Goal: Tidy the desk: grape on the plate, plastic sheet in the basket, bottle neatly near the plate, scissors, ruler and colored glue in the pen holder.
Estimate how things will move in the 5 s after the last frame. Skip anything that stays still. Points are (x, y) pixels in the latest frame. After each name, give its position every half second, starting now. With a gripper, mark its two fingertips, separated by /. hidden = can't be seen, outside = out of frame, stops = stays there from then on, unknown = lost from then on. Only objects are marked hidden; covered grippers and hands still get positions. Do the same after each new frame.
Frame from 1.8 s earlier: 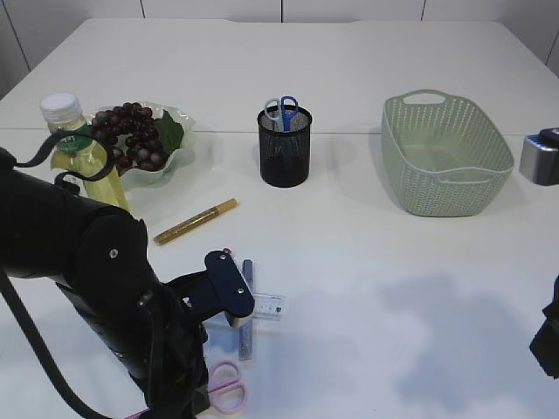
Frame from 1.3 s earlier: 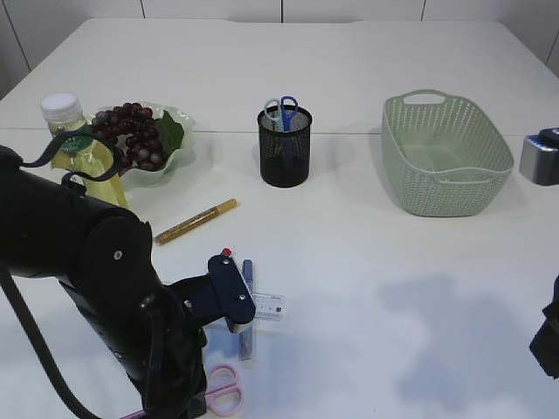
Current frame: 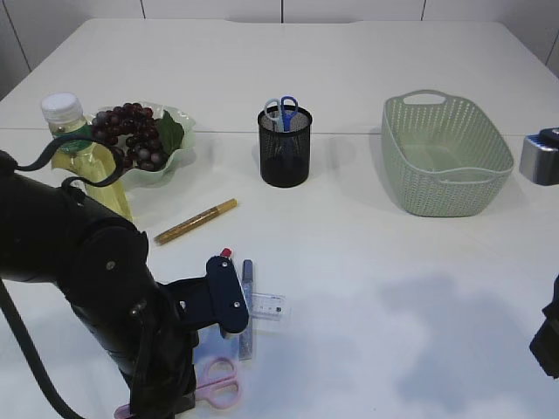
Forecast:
pink scissors: (182, 396) (182, 393) (182, 391) (181, 393) (181, 394) (184, 390) (201, 369) (222, 336) (236, 297) (249, 258) (254, 196)
robot's left gripper: (173, 389)/(177, 417) (174, 394)/(176, 409) (174, 395)/(176, 409) (179, 392)/(184, 405) (176, 391)/(181, 403) (176, 392)/(181, 405) (194, 374)/(200, 385) (221, 337)/(228, 348) (235, 318)/(243, 327) (247, 260)/(256, 266) (258, 214)/(268, 218)

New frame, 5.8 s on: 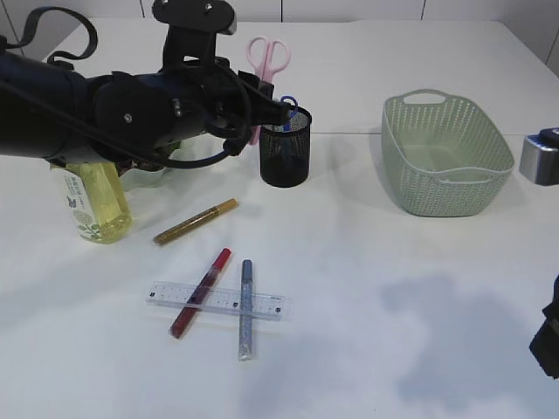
pink scissors: (261, 91) (261, 62) (275, 62) (284, 79) (282, 87) (278, 89) (281, 105) (283, 123) (286, 141) (286, 149) (286, 149)
robot's left gripper: (265, 93)/(275, 96) (266, 58)/(276, 59) (282, 53)/(292, 54) (288, 72)/(297, 73) (285, 80)/(294, 82) (283, 78)/(292, 79) (284, 93)/(293, 94) (284, 95)/(295, 97) (280, 96)/(301, 99) (284, 74)/(307, 76) (223, 108)/(246, 119)
robot's right gripper: (546, 361)/outside (542, 356)/outside (526, 331)/outside (525, 319)/outside (526, 316)/outside (521, 307)/(557, 293) (521, 307)/(557, 292) (519, 305)/(555, 291) (519, 305)/(554, 290) (527, 311)/outside (538, 331)/outside

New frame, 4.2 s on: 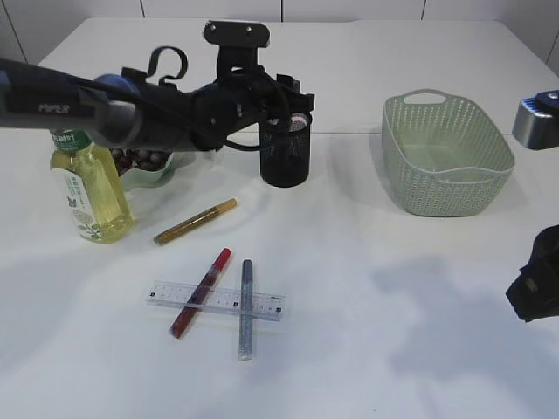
robot's left gripper: (282, 89)/(305, 91) (268, 76)/(293, 82) (189, 147)/(212, 161) (167, 164)/(184, 182) (198, 231)/(204, 255) (211, 262)/(217, 285) (218, 275)/(224, 299) (214, 278)/(220, 307) (219, 274)/(225, 307) (228, 280)/(231, 314) (227, 289)/(230, 324)
robot's right gripper: (519, 306)/(555, 291) (536, 312)/outside (531, 333)/outside (528, 335)/outside (528, 335)/outside (528, 335)/outside (528, 336)/outside (531, 334)/outside (533, 334)/outside stops

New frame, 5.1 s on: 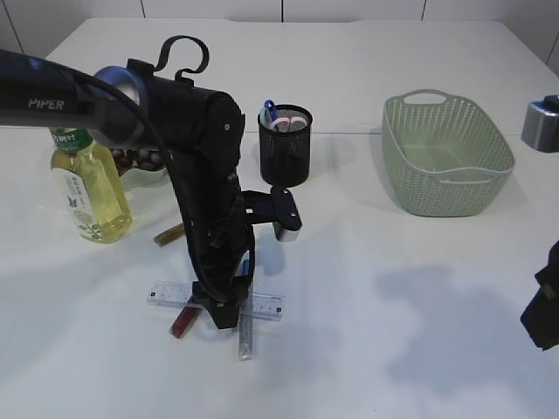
clear plastic ruler: (216, 300) (216, 300) (217, 302) (218, 304) (220, 303) (222, 301) (224, 297) (226, 293) (228, 280) (237, 223) (256, 142)
robot's left gripper: (227, 289)/(229, 324) (227, 293)/(229, 326) (227, 300)/(229, 319) (228, 300)/(229, 318) (229, 298)/(234, 314) (230, 296)/(236, 312) (234, 282)/(242, 298) (234, 287)/(244, 301) (238, 277)/(252, 289) (237, 216)/(254, 225) (261, 141)/(279, 147)

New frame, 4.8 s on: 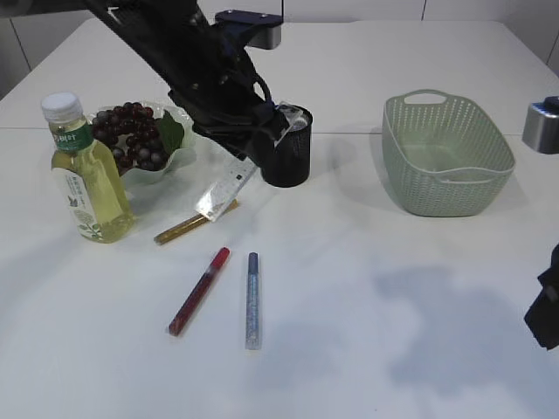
clear plastic ruler: (249, 161) (272, 100) (290, 51) (295, 42) (291, 56) (285, 61) (285, 62) (285, 82) (288, 102) (292, 127) (285, 127)
robot's left gripper: (253, 159)/(271, 166) (275, 92)/(293, 98) (294, 48)/(313, 53) (300, 25)/(319, 29) (301, 39)/(319, 43) (289, 47)/(307, 51) (289, 49)/(307, 52) (289, 64)/(307, 67) (289, 69)/(307, 71) (286, 79)/(310, 81) (285, 59)/(311, 60)
robot's right gripper: (540, 333)/outside (543, 326)/outside (537, 303)/outside (526, 280)/outside (525, 269)/outside (526, 261)/outside (521, 254)/(557, 240) (517, 248)/(554, 234) stops

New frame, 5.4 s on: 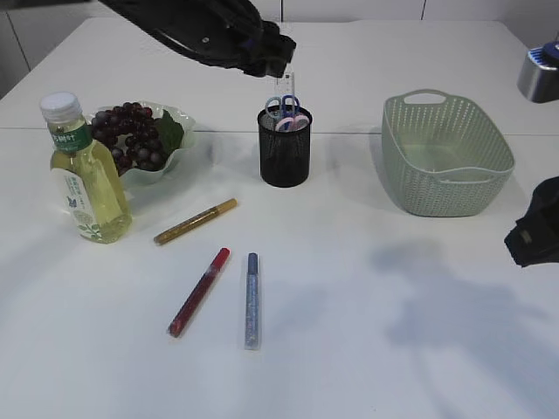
robot's left gripper: (258, 64)/(286, 69) (168, 122)/(192, 136) (157, 158)/(173, 175) (166, 182)/(178, 197) (187, 197)/(198, 210) (184, 204)/(195, 216) (187, 218)/(198, 229) (189, 220)/(199, 230) stops
robot's right gripper: (519, 251)/(556, 236) (524, 294)/outside (538, 326)/outside (534, 329)/outside stops

